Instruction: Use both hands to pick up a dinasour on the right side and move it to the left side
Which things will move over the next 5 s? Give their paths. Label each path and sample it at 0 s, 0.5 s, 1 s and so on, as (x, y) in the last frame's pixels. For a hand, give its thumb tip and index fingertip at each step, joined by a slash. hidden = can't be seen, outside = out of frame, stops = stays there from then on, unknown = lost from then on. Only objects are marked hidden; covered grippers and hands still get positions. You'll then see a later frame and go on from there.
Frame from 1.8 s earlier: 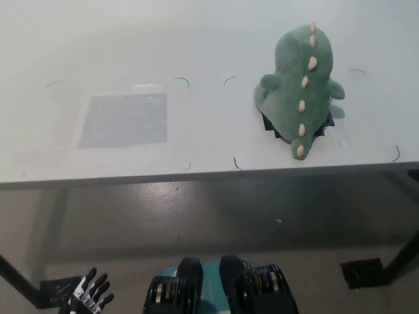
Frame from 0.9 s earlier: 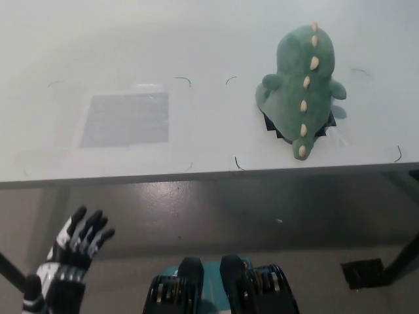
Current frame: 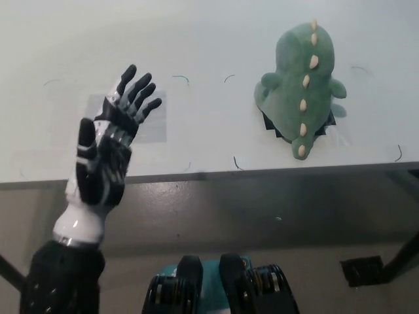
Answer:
green plush dinosaur: (302, 90) (302, 90) (302, 90) (302, 90) (302, 90) (302, 90) (302, 90) (302, 90) (302, 90) (300, 88) (292, 81)
left robot hand: (86, 120)/(133, 66) (168, 56)/(200, 24) (208, 35)/(228, 23) (243, 20)/(253, 23) (258, 17)/(262, 29) (256, 22)/(259, 38) (250, 39)/(250, 58) (247, 51)/(246, 71) (251, 56)/(251, 76) (256, 58)/(257, 78) (259, 52)/(260, 74)
right robot hand: outside outside outside (382, 87)/(415, 45) (382, 75)/(413, 36) (396, 81)/(418, 48) (397, 90)/(418, 61) (394, 109)/(418, 81) (370, 101)/(394, 73) (334, 89)/(356, 59) (297, 84)/(321, 49)

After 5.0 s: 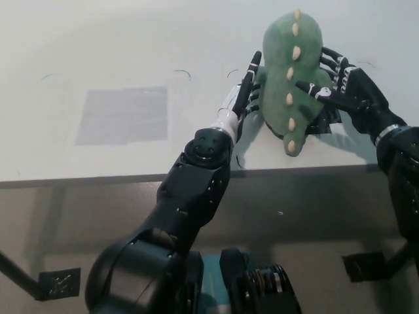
green plush dinosaur: (292, 81) (296, 74) (293, 79) (289, 85) (271, 89) (221, 94) (166, 106) (121, 125) (95, 140) (98, 138) (123, 116)
left robot hand: (259, 52)/(260, 74) (265, 44)/(264, 68) (263, 53)/(263, 76) (260, 61)/(261, 83) (240, 71)/(242, 89) (184, 81)/(190, 95) (124, 100)/(133, 112) (74, 132)/(86, 141) (43, 152)/(57, 161) (45, 147)/(60, 157) (73, 111)/(83, 122)
right robot hand: (297, 84)/(321, 49) (295, 72)/(323, 39) (289, 82)/(318, 48) (282, 93)/(313, 57) (260, 105)/(294, 66) (210, 110)/(241, 72) (155, 133)/(183, 82) (111, 160)/(134, 100) (86, 178)/(104, 114) (88, 176)/(107, 114) (117, 153)/(137, 94)

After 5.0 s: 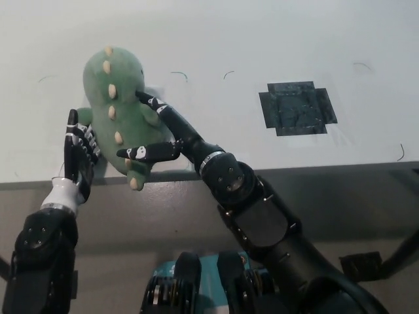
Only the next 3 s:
left robot hand: (73, 111)/(83, 122) (70, 110)/(85, 120) (56, 116)/(78, 122) (19, 147)/(47, 142) (6, 196)/(37, 180) (23, 238)/(59, 214) (33, 258)/(68, 224)
right robot hand: (117, 153)/(137, 94) (129, 149)/(148, 94) (146, 143)/(166, 93) (183, 138)/(203, 87) (232, 155)/(260, 102) (308, 212)/(336, 147) (359, 251)/(384, 180)

